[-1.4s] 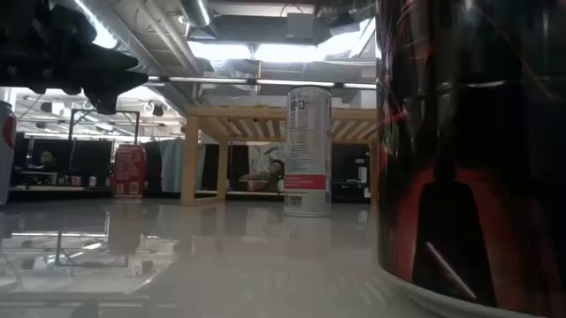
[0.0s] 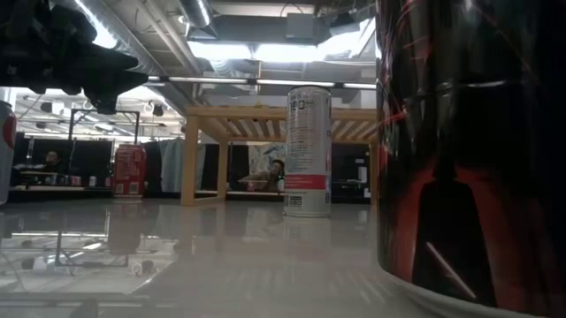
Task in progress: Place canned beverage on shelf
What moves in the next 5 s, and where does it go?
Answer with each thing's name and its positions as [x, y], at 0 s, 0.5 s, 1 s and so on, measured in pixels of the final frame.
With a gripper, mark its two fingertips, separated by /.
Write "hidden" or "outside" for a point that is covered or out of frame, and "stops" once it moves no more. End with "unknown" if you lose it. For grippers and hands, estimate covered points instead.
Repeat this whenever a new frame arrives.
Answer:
robot's left gripper: [147, 79]/[138, 66] [148, 79]/[138, 65] outside outside outside outside outside outside [284, 58]/[332, 29] [283, 91]/[334, 69] [276, 109]/[327, 91]
robot's right gripper: [443, 87]/[441, 89] [443, 88]/[441, 90] [440, 70]/[438, 74] [446, 33]/[443, 38] [454, 10]/[451, 16] [455, 9]/[451, 15] [454, 12]/[451, 17] [454, 13]/[450, 19] [452, 32]/[449, 38] stops

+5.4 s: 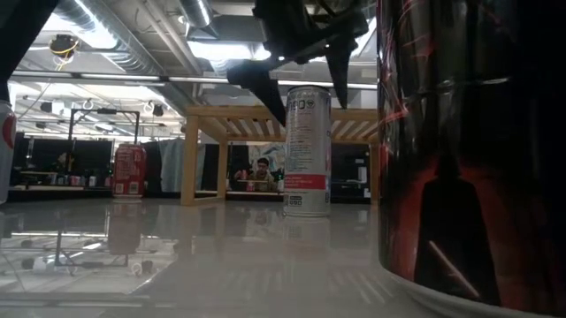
white Celsius can: [308, 151] [314, 151] [323, 87] [274, 17] [231, 25] [219, 59] [218, 68] [222, 71] [225, 73] stops
robot's left gripper: [288, 127]/[340, 110] [302, 126]/[331, 116] [313, 59]/[332, 35] outside [225, 13]/outside [223, 47]/[224, 33] [221, 56]/[220, 42] [227, 59]/[224, 47] [229, 66]/[227, 53] [235, 67]/[232, 56] [241, 55]/[238, 45]
robot's right gripper: [451, 41]/[448, 47] [451, 43]/[448, 48] [453, 29]/[450, 35] [444, 5]/[442, 11] [427, 28]/[426, 33] [421, 39]/[420, 44] stops

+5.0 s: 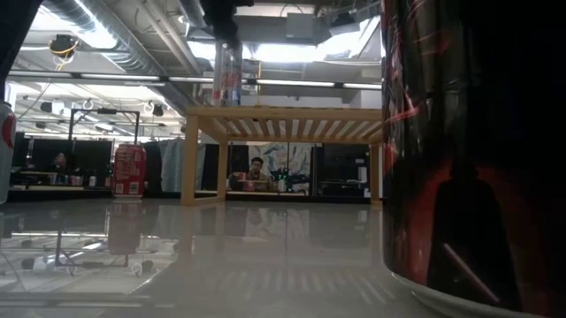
robot's left gripper: [241, 55]/[238, 45] outside outside outside outside outside outside outside outside outside [163, 59]/[134, 18]
robot's right gripper: [421, 43]/[420, 48] [419, 31]/[418, 36] [428, 10]/[427, 15] outside outside outside outside outside outside/[549, 79] [400, 48]/[389, 68] [326, 76]/[321, 93]

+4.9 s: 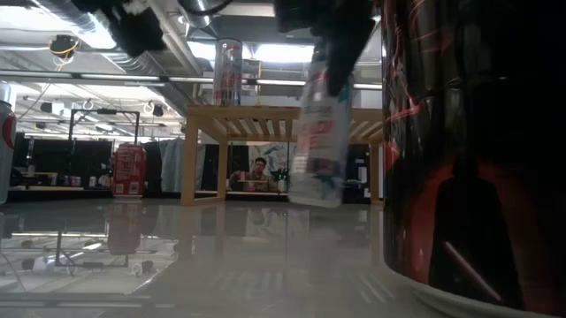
white Celsius can: [323, 133] [320, 138] [317, 143] [317, 143] [317, 143] [317, 143] [317, 143] [317, 143] [319, 125] [263, 2] [212, 22]
robot's left gripper: [164, 54]/[134, 11] [167, 59]/[137, 21] [177, 49]/[148, 8] [262, 12]/outside [298, 24]/outside [321, 41]/outside [319, 98]/[341, 66] [322, 121]/[345, 95] [325, 91]/[340, 67] outside [215, 12]/outside
robot's right gripper: [329, 80]/[324, 95] [321, 86]/[313, 100] [317, 66]/[311, 90] outside outside/[506, 10] outside outside/[532, 0] outside/[530, 0] outside/[531, 1] outside/[466, 17] [411, 26]/[418, 43]

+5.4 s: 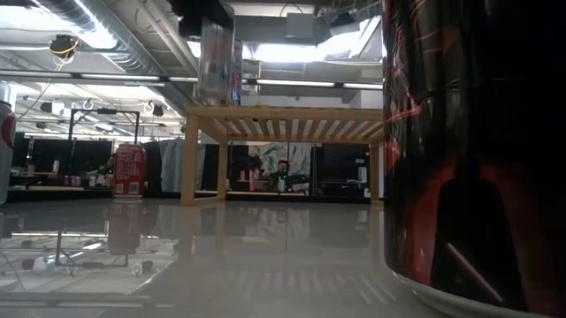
robot's left gripper: [228, 44]/[231, 30] [231, 54]/[235, 42] [233, 54]/[238, 42] [232, 59]/[237, 46] [231, 53]/[238, 36] [230, 11]/outside outside [128, 44]/outside [129, 48]/outside [133, 50]/[125, 1] [142, 52]/[141, 7]
robot's right gripper: [407, 28]/[417, 44] [405, 28]/[416, 44] [405, 28]/[416, 44] [405, 28]/[416, 44] [407, 28]/[417, 44] [409, 29]/[418, 44] [407, 23]/[415, 42] outside/[413, 20] [422, 51]/[441, 57] [435, 104]/[456, 102] [437, 139]/[458, 133]

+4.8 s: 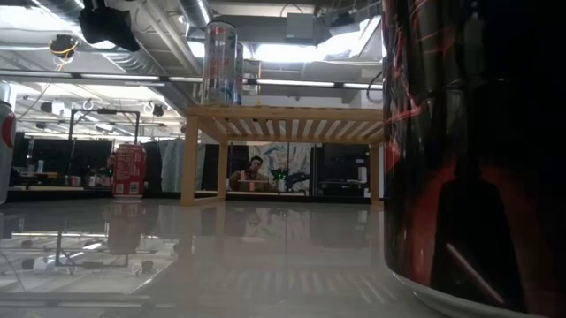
robot's left gripper: [137, 51]/[134, 4] [143, 53]/[142, 9] [143, 53]/[142, 9] [146, 51]/[143, 6] [149, 48]/[145, 3] [152, 47]/[150, 2] stops
robot's right gripper: [436, 129]/[457, 125] [440, 149]/[459, 140] [444, 157]/[463, 147] [440, 159]/[460, 152] [437, 156]/[457, 152] [435, 142]/[453, 135] [441, 153]/[460, 146] [443, 160]/[462, 153] [440, 160]/[459, 154] [438, 159]/[457, 154] [432, 157]/[453, 154]

